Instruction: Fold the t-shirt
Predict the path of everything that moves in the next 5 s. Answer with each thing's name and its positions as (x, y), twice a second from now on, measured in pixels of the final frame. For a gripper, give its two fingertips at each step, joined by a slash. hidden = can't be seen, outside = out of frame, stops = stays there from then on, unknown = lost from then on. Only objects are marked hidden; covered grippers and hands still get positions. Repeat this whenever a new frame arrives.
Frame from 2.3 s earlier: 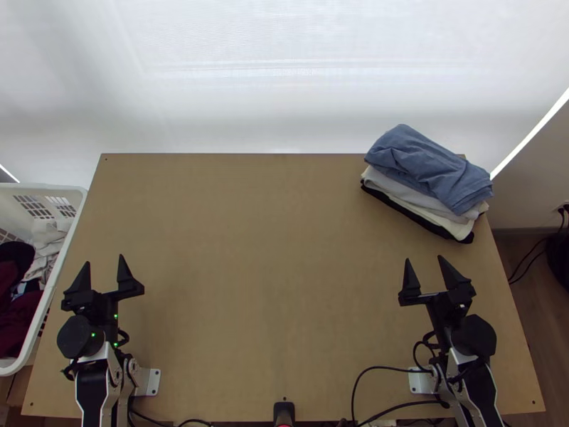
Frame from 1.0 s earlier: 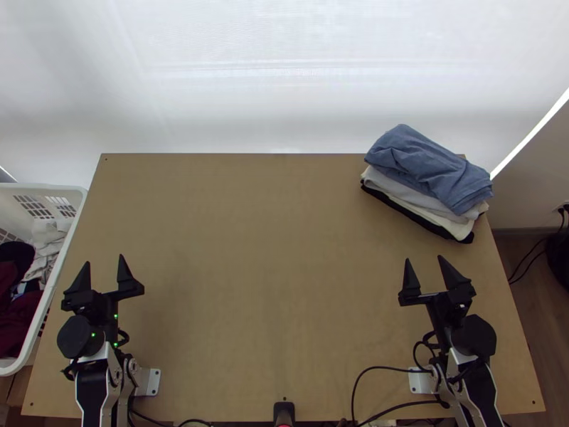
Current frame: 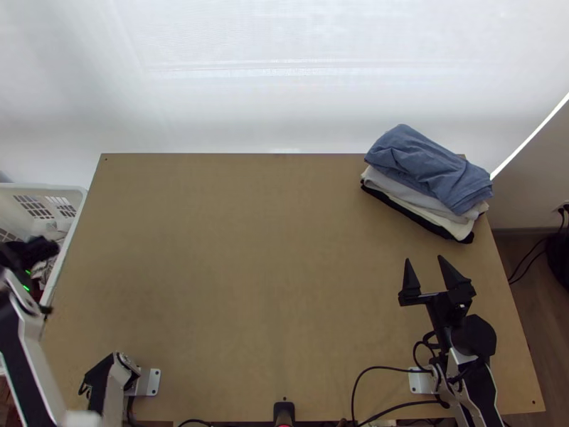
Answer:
maroon t-shirt: (12, 315) (12, 315) (12, 315) (12, 315) (12, 315) (12, 314) (13, 308) (15, 294) (17, 281) (21, 280) (27, 286)
robot's left gripper: (18, 245)/(18, 245) outside outside outside outside outside outside outside outside (6, 191)/(6, 191) outside

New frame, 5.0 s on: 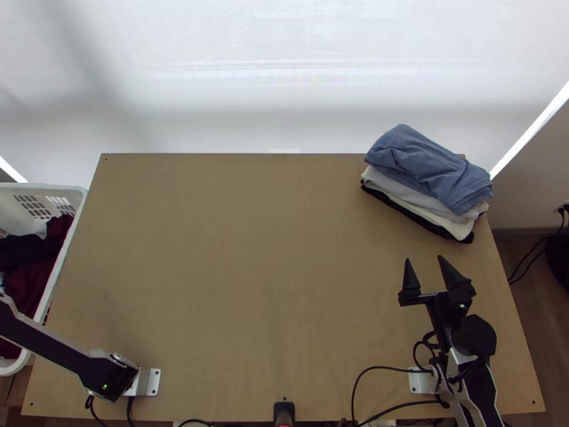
maroon t-shirt: (27, 286) (27, 286) (27, 286) (25, 284) (21, 279) (18, 274) (32, 218) (82, 195) (156, 204) (229, 230) (264, 247)
robot's left gripper: outside (6, 287)/(6, 287) (21, 289)/(21, 289) outside outside outside outside outside/(34, 68) (154, 105)/(206, 114) (322, 177)/(329, 182) (377, 209)/(377, 209)

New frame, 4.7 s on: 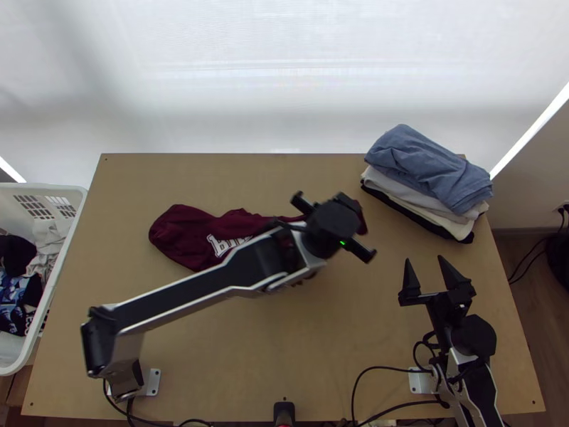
maroon t-shirt: (258, 240) (269, 252) stops
robot's left gripper: (356, 199)/(362, 204) (386, 199)/(386, 199) (258, 121)/(258, 121) (150, 172)/(150, 172) (151, 212)/(151, 212) (147, 200)/(147, 200) (134, 208)/(134, 208) (144, 211)/(144, 211) (141, 207)/(141, 207) (91, 189)/(91, 189) (34, 200)/(34, 200)
robot's right gripper: (424, 256)/(424, 256) (424, 256)/(424, 256) (424, 256)/(424, 256) (424, 256)/(424, 256) (424, 256)/(424, 256) (424, 256)/(424, 256) (423, 256)/(423, 256) (413, 258)/(413, 258) (401, 232)/(401, 232) (307, 203)/(307, 203) (222, 210)/(222, 210)

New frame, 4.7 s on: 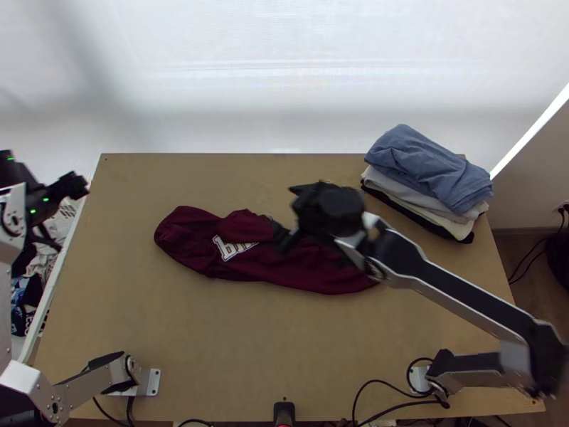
maroon t-shirt: (271, 254) (271, 254) (271, 254) (271, 254) (271, 254) (271, 254) (275, 254) (284, 254) (292, 253) (297, 253) (297, 253)
robot's left gripper: (60, 192)/(60, 192) (31, 204)/(31, 204) (25, 212)/(25, 212) (21, 219)/(21, 219) (20, 219)/(20, 219) (20, 219)/(20, 219) (22, 218)/(22, 218) (27, 216)/(27, 216) (29, 215)/(29, 215) stops
robot's right gripper: (268, 199)/(268, 199) (202, 210)/(202, 210) (187, 222)/(187, 222) (200, 249)/(200, 249) (204, 252)/(204, 252) (207, 257)/(207, 257) (225, 251)/(225, 251) (267, 269)/(267, 269) (312, 247)/(312, 247) (339, 230)/(339, 230) (317, 197)/(317, 197)

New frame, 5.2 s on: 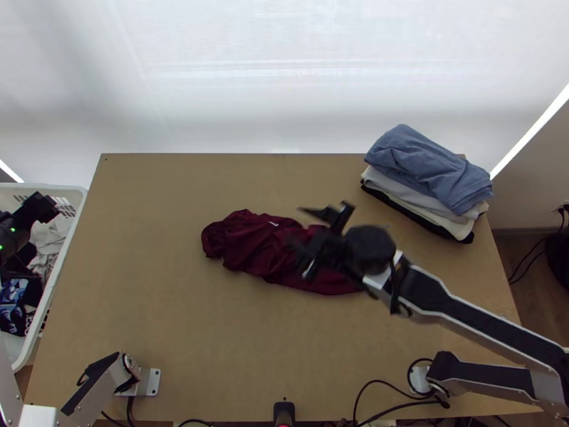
maroon t-shirt: (297, 253) (297, 253) (297, 253) (297, 253) (297, 253) (297, 253) (288, 247) (290, 232) (300, 223) (307, 218) (307, 218)
robot's left gripper: (33, 214)/(33, 214) (31, 215)/(31, 215) (31, 214)/(31, 214) (31, 213)/(31, 213) (30, 213)/(30, 213) (26, 215)/(26, 215) (53, 205)/(53, 205) (150, 215)/(150, 215) (220, 247)/(220, 247) (252, 255)/(252, 255) (262, 245)/(262, 245)
robot's right gripper: (287, 219)/(287, 219) (258, 272)/(258, 272) (251, 282)/(251, 282) (262, 264)/(262, 264) (252, 257)/(252, 257) (251, 258)/(251, 258) (217, 192)/(217, 192) (269, 120)/(269, 120) (311, 92)/(311, 92) (320, 88)/(320, 88) (320, 89)/(320, 89)

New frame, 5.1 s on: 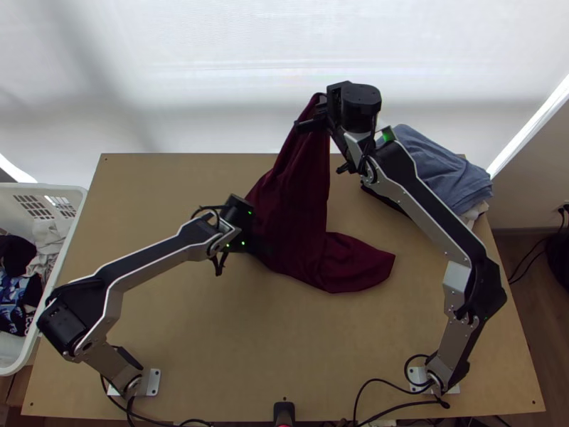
maroon t-shirt: (308, 218) (281, 174) (272, 153) (298, 188) (305, 207) (303, 209) (298, 210) stops
robot's left gripper: (259, 241)/(259, 241) (180, 131)/(180, 131) (114, 104)/(156, 97) (197, 226)/(230, 233) (235, 207)/(266, 214) (230, 194)/(230, 194) (188, 226)/(188, 226) (202, 251)/(202, 251) (205, 250)/(205, 250) (210, 245)/(210, 245) (205, 221)/(205, 221)
robot's right gripper: (322, 90)/(322, 90) (373, 71)/(373, 71) (414, 30)/(414, 30) (401, 120)/(401, 120) (411, 136)/(411, 136) (415, 138)/(415, 138) (406, 142)/(406, 142) stops

